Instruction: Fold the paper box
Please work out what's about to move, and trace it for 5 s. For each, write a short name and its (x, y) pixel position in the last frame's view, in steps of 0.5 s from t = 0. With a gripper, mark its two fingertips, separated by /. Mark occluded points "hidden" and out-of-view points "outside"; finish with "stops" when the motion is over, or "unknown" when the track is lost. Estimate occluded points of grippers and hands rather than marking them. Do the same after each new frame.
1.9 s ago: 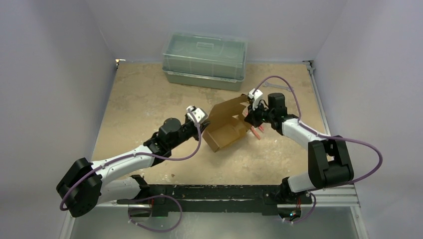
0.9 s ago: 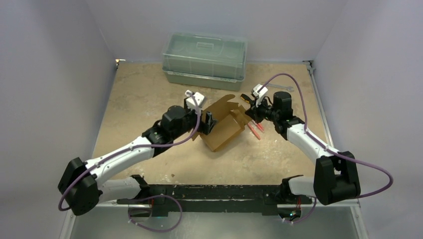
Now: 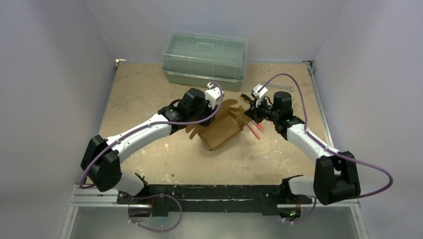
brown cardboard box: (219, 124) (219, 124) (219, 125) (219, 125) (217, 120) (215, 115) (215, 116) (216, 118) (217, 120) (219, 121) (221, 122)
robot's left gripper: (211, 116)/(215, 119) (211, 113)/(216, 118) (211, 115)/(215, 119) (212, 118)/(212, 119) (211, 110)/(212, 111) (212, 101)/(212, 102) (216, 106)/(216, 106) (215, 109)/(215, 110) (216, 110)/(216, 111) (215, 113)/(215, 114) (217, 114)/(217, 114)
robot's right gripper: (245, 112)/(245, 112) (245, 112)/(245, 112) (245, 112)/(245, 112) (244, 112)/(244, 112) (242, 113)/(242, 113) (238, 104)/(238, 104) (236, 106)/(237, 106) (238, 112)/(240, 111) (239, 115)/(244, 110) (246, 106)/(251, 101) (243, 111)/(248, 106)

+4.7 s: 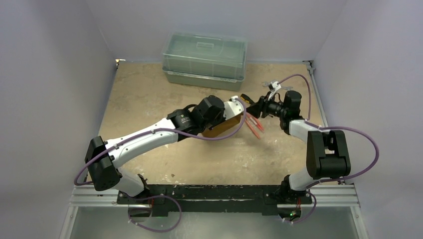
robot's left gripper: (216, 113)/(217, 114) (217, 114)/(217, 115) (217, 113)/(217, 114) (218, 114)/(218, 114) (219, 114)/(220, 115) (221, 116)/(221, 116) (223, 120)/(224, 120) (223, 119)/(223, 119) (222, 115)/(223, 116) (219, 112)/(219, 113) (212, 111)/(213, 112)
robot's right gripper: (245, 109)/(250, 106) (242, 112)/(247, 106) (241, 113)/(246, 106) (239, 111)/(241, 106) (238, 112)/(240, 108) (238, 110)/(240, 107) (238, 112)/(240, 110) (237, 115)/(240, 112) (236, 116)/(240, 113) (245, 112)/(250, 108) (250, 94)/(256, 90)

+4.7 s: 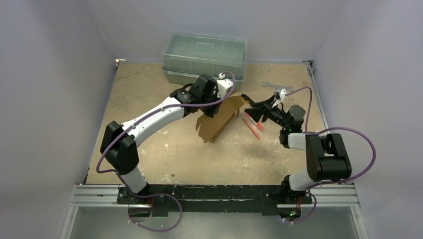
brown cardboard box: (219, 118) (214, 120) (209, 122) (206, 123) stops
robot's left gripper: (217, 111)/(217, 112) (211, 112)/(211, 112) (206, 115)/(207, 115) (204, 115)/(205, 116) stops
robot's right gripper: (245, 108)/(250, 103) (251, 97)/(259, 89) (236, 118)/(240, 105) (234, 115)/(238, 103) (229, 118)/(230, 105) (228, 121)/(228, 110) (226, 122)/(226, 116) (225, 122)/(225, 117) (222, 118)/(224, 113) (219, 120)/(221, 114) (217, 122)/(220, 113)

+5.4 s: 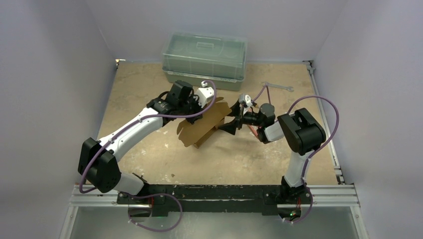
brown cardboard box: (204, 123) (204, 123) (204, 123) (204, 123) (205, 123) (209, 125) (215, 127) (220, 132) (225, 136) stops
robot's left gripper: (202, 116)/(202, 117) (202, 117)/(203, 117) (203, 117)/(203, 118) (202, 117)/(203, 118) (202, 118)/(203, 119) (195, 108)/(205, 116) (175, 105)/(194, 112) (183, 129)/(195, 131) (194, 142)/(203, 142) (200, 152)/(211, 150) (204, 155)/(215, 152)
robot's right gripper: (218, 126)/(220, 114) (219, 124)/(223, 115) (217, 123)/(220, 116) (218, 122)/(220, 116) (219, 118)/(219, 118) (220, 110)/(220, 110) (235, 121)/(235, 120) (243, 127)/(244, 126) (246, 133)/(248, 130) (249, 137)/(250, 135) (249, 132)/(249, 131)

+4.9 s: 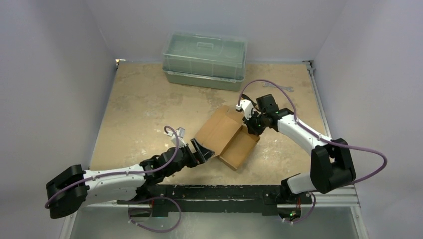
robot's left gripper: (203, 156)/(214, 152) (208, 152)/(217, 148) (212, 146)/(212, 146) stops
robot's right gripper: (249, 132)/(249, 132) (245, 131)/(245, 131) (246, 131)/(246, 130) (247, 133)/(249, 131) (245, 136)/(247, 133) (245, 137)/(246, 136) (244, 138)/(246, 135) (245, 137)/(245, 137) (241, 140)/(245, 135) (244, 135)/(244, 135) (244, 136)/(248, 128)

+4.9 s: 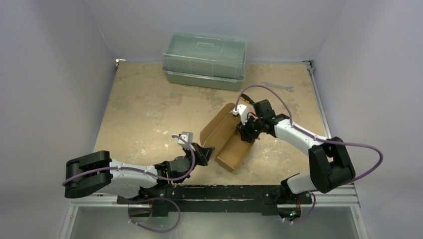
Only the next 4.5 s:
robot's right gripper: (242, 139)/(246, 132) (244, 133)/(248, 125) (243, 133)/(244, 131) (244, 133)/(244, 133) (244, 134)/(246, 131) (242, 131)/(245, 120) (240, 128)/(244, 117) (239, 129)/(242, 120) (235, 129)/(236, 127) (234, 129)/(235, 128)

